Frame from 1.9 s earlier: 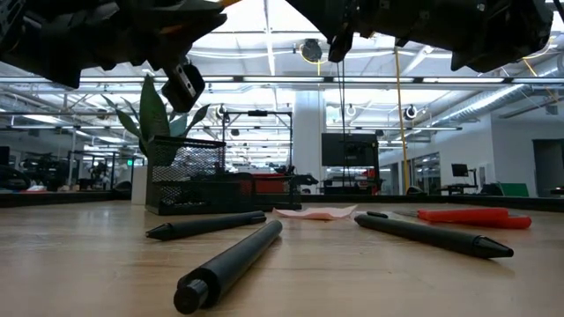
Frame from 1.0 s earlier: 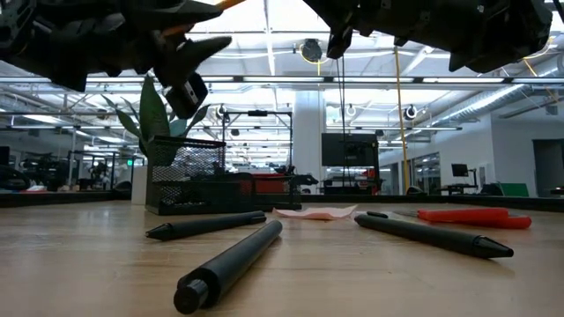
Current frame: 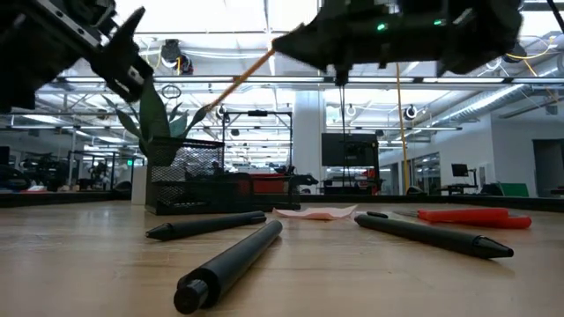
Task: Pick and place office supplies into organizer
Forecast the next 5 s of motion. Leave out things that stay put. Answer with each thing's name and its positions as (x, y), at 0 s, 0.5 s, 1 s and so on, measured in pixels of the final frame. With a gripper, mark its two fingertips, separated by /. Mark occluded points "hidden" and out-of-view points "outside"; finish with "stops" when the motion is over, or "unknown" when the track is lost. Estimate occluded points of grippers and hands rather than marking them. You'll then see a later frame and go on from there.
orange pencil: (241, 78) (232, 90) (222, 102) (207, 141) (209, 150) stops
red-handled scissors: (466, 217) (466, 217) (466, 217) (466, 217) (466, 217) (466, 217) (466, 217) (464, 216) (457, 215) (451, 215) (435, 213)
robot's left gripper: (143, 11)/outside (156, 58)/(125, 24) (144, 56)/(126, 29) (142, 61)/(123, 35) (142, 64)/(123, 39) (142, 64)/(123, 37) (142, 63)/(123, 38) (141, 70)/(122, 47) stops
robot's right gripper: (270, 47)/(271, 49) (240, 40)/(241, 41) (237, 55)/(238, 56) (217, 90)/(220, 92) (206, 58)/(214, 69) (204, 18)/(214, 26) (259, 21)/(271, 31) (389, 108)/(392, 119) (467, 186)/(466, 192) (467, 215)/(466, 216) (464, 221)/(463, 221)

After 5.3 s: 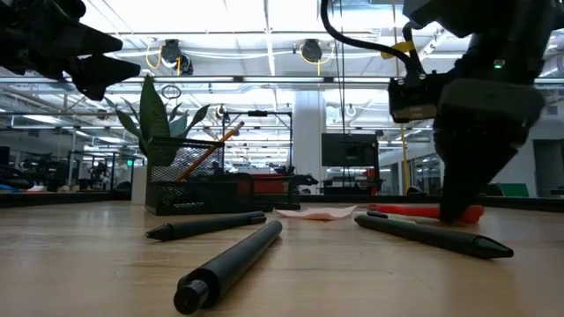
red-handled scissors: (417, 211) (345, 173) (263, 39) hidden hidden hidden hidden hidden hidden hidden (282, 47)
robot's left gripper: (141, 70)/(122, 47) (142, 64)/(123, 39) (143, 47)/(125, 11) (146, 39)/(125, 27) outside outside (228, 3)/(232, 3) outside outside (175, 10)/outside (184, 57)/(177, 55)
robot's right gripper: (442, 216)/(442, 216) (361, 175)/(362, 176) (263, 34)/(264, 37) outside outside outside outside outside outside outside (288, 59)/(288, 61)

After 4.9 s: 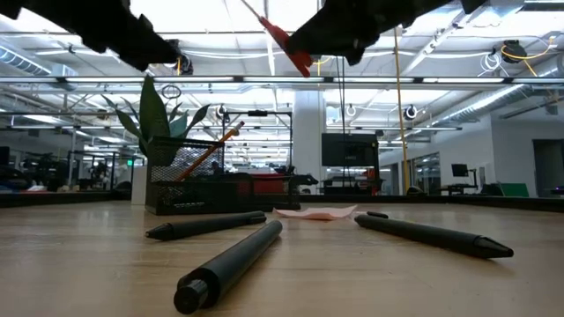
red-handled scissors: (279, 37) (291, 83) (301, 104) (304, 116) (305, 119) (299, 123) (290, 120) (288, 117) (279, 105) (265, 88) (246, 61)
robot's left gripper: (180, 60)/(173, 54) (198, 47)/(191, 51) (236, 51)/(231, 64) (270, 54)/(258, 75) (291, 69)/(277, 89) (307, 92)/(294, 113) (308, 94)/(297, 108) (302, 101)/(300, 105) (294, 102)/(292, 105) (289, 68)/(289, 69) outside
robot's right gripper: (284, 48)/(285, 50) (297, 74)/(298, 77) (309, 78)/(311, 82) (314, 89)/(315, 93) (314, 93)/(315, 97) (303, 92)/(304, 96) (299, 92)/(300, 97) (292, 77)/(294, 89) (305, 49)/(306, 76) (301, 52)/(303, 69) (322, 73)/(324, 87)

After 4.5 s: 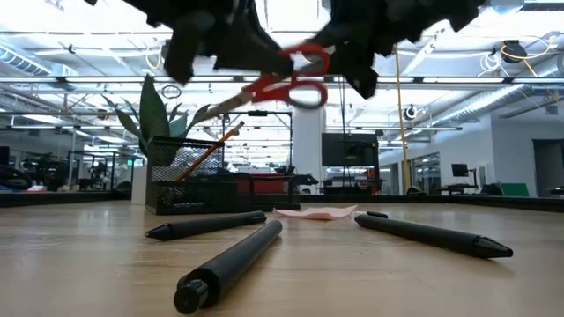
red-handled scissors: (265, 88) (246, 61) (227, 34) (206, 17) (180, 40) (166, 54) (170, 56) (174, 57) stops
robot's left gripper: (289, 68)/(289, 69) outside outside outside (178, 19)/(176, 15) (182, 32)/(182, 30) (191, 32)/(190, 29) stops
robot's right gripper: (301, 52)/(303, 69) (322, 73)/(324, 87) (330, 72)/(330, 86) (326, 18)/(323, 32) (325, 18)/(322, 30) (322, 25)/(320, 37) (245, 47)/(250, 55) (233, 47)/(240, 62) (217, 32)/(224, 48) (186, 37)/(193, 54) (189, 32)/(193, 45)

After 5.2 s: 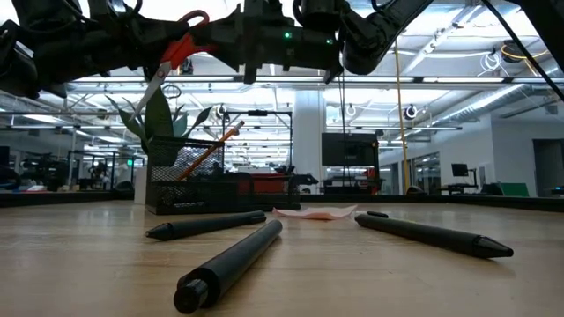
red-handled scissors: (175, 57) (171, 68) (183, 91) (196, 114) (168, 136) (159, 145) stops
robot's left gripper: (191, 30)/(190, 27) (191, 31)/(188, 22) (177, 10)/outside (183, 32)/(174, 18) (183, 34)/(174, 19) (186, 49)/(178, 35) (186, 52)/(179, 37) (187, 63)/(181, 49) (190, 67)/(186, 53) stops
robot's right gripper: (191, 30)/(194, 39) (193, 44)/(194, 45) (215, 28)/(216, 29) (205, 93)/(206, 93) (194, 71)/(199, 75) (232, 25)/(234, 36) (265, 81)/(264, 89) (292, 129)/(288, 132) (398, 88)/(374, 101) outside/(529, 140) outside/(553, 195)

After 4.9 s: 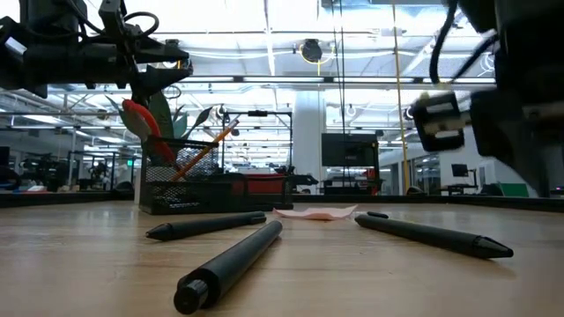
black pen: hidden hidden hidden (539, 252) (483, 206) (390, 129) (297, 52) (259, 24) (238, 10) (233, 6) (233, 6)
black pen: (433, 235) (433, 235) (433, 235) (433, 235) (426, 235) (415, 235) (404, 235) stops
robot's left gripper: (191, 72)/(189, 56) (191, 72)/(189, 56) (191, 73)/(189, 57) (191, 76)/(190, 61) (191, 78)/(190, 63) (191, 78)/(190, 64) (180, 22)/(171, 7) (193, 10)/outside (219, 4)/outside outside (233, 16)/(232, 3)
robot's right gripper: outside/(554, 186) outside/(529, 206) outside outside/(559, 251) (519, 212)/(509, 211) (366, 125)/(361, 125) (305, 63)/(304, 65) (278, 45)/(278, 47) (256, 33)/(257, 36) stops

